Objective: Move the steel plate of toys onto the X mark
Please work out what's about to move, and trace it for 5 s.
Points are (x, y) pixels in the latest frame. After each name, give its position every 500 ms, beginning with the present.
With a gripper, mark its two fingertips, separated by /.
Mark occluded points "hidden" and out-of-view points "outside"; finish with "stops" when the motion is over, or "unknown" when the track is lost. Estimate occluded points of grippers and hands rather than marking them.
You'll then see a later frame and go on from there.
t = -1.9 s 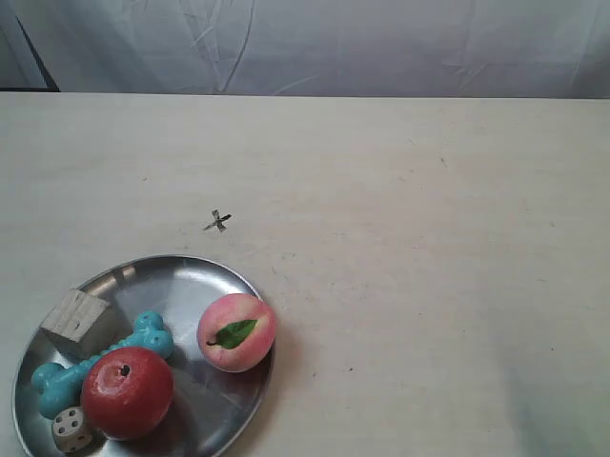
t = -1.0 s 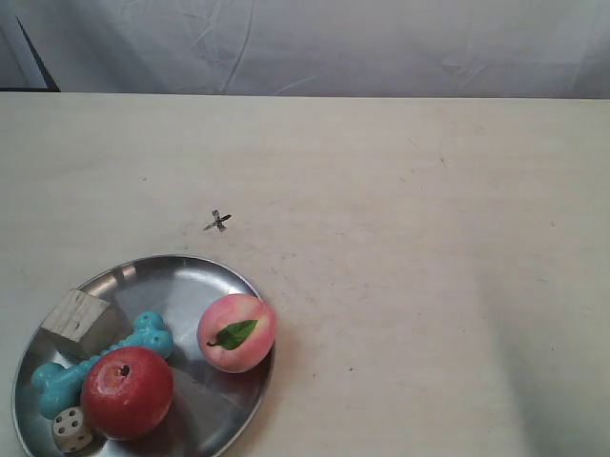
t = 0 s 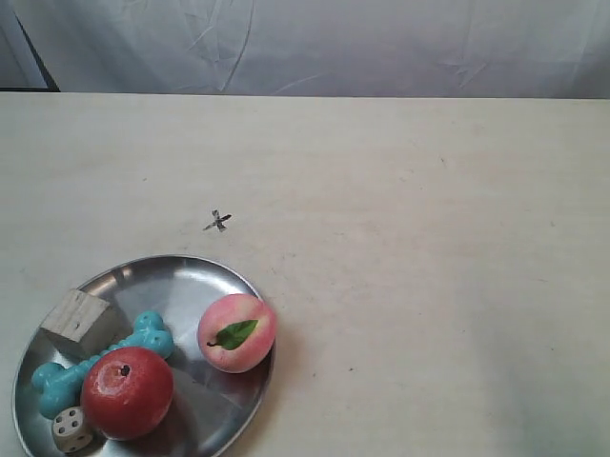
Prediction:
round steel plate: (144, 362) (144, 362) (144, 362) (144, 362) (144, 362) (144, 362) (144, 362) (143, 362) (137, 362) (149, 362) (163, 360)
pink toy peach: (236, 332) (236, 332) (236, 332) (236, 332) (236, 332) (236, 332) (236, 332) (235, 332) (227, 329) (218, 317) (173, 284)
red toy apple: (127, 392) (127, 392) (127, 392) (127, 392) (127, 392) (127, 392) (127, 392) (126, 392) (118, 391) (125, 389) (139, 388)
wooden cube: (82, 326) (82, 326) (82, 326) (82, 326) (82, 326) (82, 326) (82, 326) (82, 325) (79, 324) (93, 321) (106, 320)
turquoise toy bone: (101, 364) (101, 364) (101, 364) (101, 364) (101, 364) (101, 364) (101, 364) (100, 364) (96, 362) (109, 360) (124, 358)
small wooden die: (72, 429) (72, 429) (72, 429) (72, 429) (72, 429) (72, 429) (72, 429) (71, 429) (62, 427) (70, 423) (86, 422)
robot's left gripper: outside outside outside outside outside outside (5, 331)/(16, 329) outside/(26, 334) outside/(25, 338) (6, 353)/(38, 343) (29, 354)/(59, 342)
robot's right gripper: outside outside outside (572, 167)/(572, 167) (409, 294)/(409, 294) (347, 345)/(347, 345) (290, 372)/(290, 372) (277, 391)/(279, 390) (249, 392)/(286, 391) (245, 373)/(281, 376) (251, 371)/(287, 372)

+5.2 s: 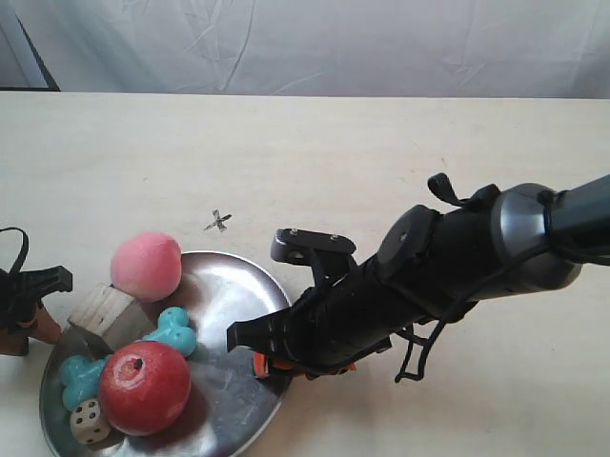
round steel plate: (167, 360) (166, 360) (163, 362) (163, 362) (165, 364) (167, 354) (168, 322) (165, 264) (174, 225) (191, 201) (204, 210)
pink toy peach: (146, 267) (163, 270) (164, 268) (147, 272) (150, 272) (150, 260) (140, 229) (144, 174) (154, 144) (168, 126) (185, 139)
red toy apple: (144, 387) (146, 391) (145, 396) (144, 397) (148, 397) (150, 385) (152, 348) (152, 285) (159, 241) (176, 213) (191, 219)
wooden cube: (109, 320) (109, 323) (107, 326) (104, 327) (107, 328) (107, 316) (105, 283) (103, 222) (112, 188) (134, 169) (152, 177)
turquoise toy bone: (128, 358) (127, 360) (124, 364) (123, 365) (125, 366) (127, 354) (128, 320) (128, 259) (136, 221) (156, 198) (172, 204)
small wooden die: (91, 422) (93, 427) (91, 431) (91, 432) (93, 432) (98, 421) (105, 384) (101, 317) (115, 275) (136, 245) (150, 248)
robot's left gripper: (29, 355)/(60, 343) (31, 356)/(62, 343) (48, 367)/(77, 356) (49, 369)/(71, 361) (53, 369)/(62, 366) (59, 357)/(67, 355) (66, 333)/(72, 331) (60, 259)/(66, 257) (75, 223)/(81, 221) (97, 184)/(103, 181) (123, 206)/(127, 205)
robot's right gripper: (254, 369)/(289, 369) (262, 368)/(286, 368) (265, 370)/(285, 369) (264, 370)/(285, 370) (266, 370)/(286, 369) (267, 364)/(286, 363) (276, 322)/(291, 323) (264, 271)/(277, 273) (269, 221)/(276, 223) (275, 187)/(279, 189) (289, 217)/(292, 218)

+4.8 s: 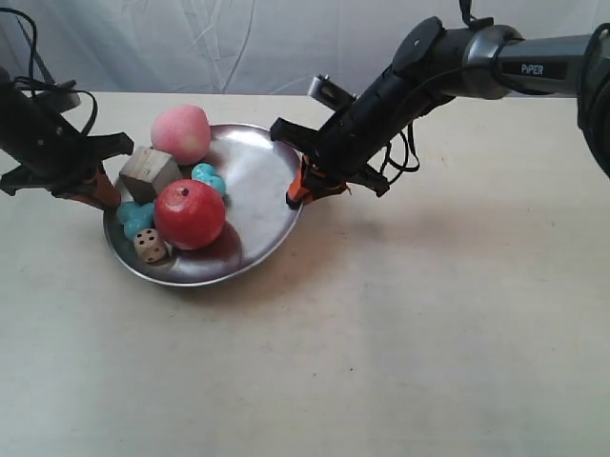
round steel plate: (204, 205) (205, 218) (205, 230) (204, 231) (204, 232) (223, 232) stops
pink toy peach: (181, 134) (192, 148) (203, 160) (201, 162) (200, 165) (211, 166) stops
red toy apple: (190, 214) (193, 226) (193, 236) (193, 238) (193, 239) (215, 240) stops
wooden cube: (150, 174) (155, 182) (155, 196) (154, 198) (153, 200) (170, 203) stops
turquoise toy bone: (171, 201) (173, 211) (173, 223) (172, 225) (172, 227) (188, 229) stops
small wooden die: (150, 246) (151, 252) (151, 263) (151, 265) (151, 267) (175, 269) stops
robot's left gripper: (120, 204)/(124, 202) (123, 208)/(128, 207) (122, 222)/(126, 222) (115, 227)/(134, 223) (92, 214)/(113, 212) (74, 176)/(89, 175) (54, 116)/(54, 116) outside outside outside outside
robot's right gripper: (286, 204)/(289, 205) (287, 228)/(293, 231) (287, 236)/(293, 238) (277, 232)/(298, 241) (294, 234)/(316, 239) (321, 194)/(345, 195) (357, 148)/(357, 148) (455, 84)/(456, 84) (497, 82)/(498, 82) (497, 80)/(498, 80) outside

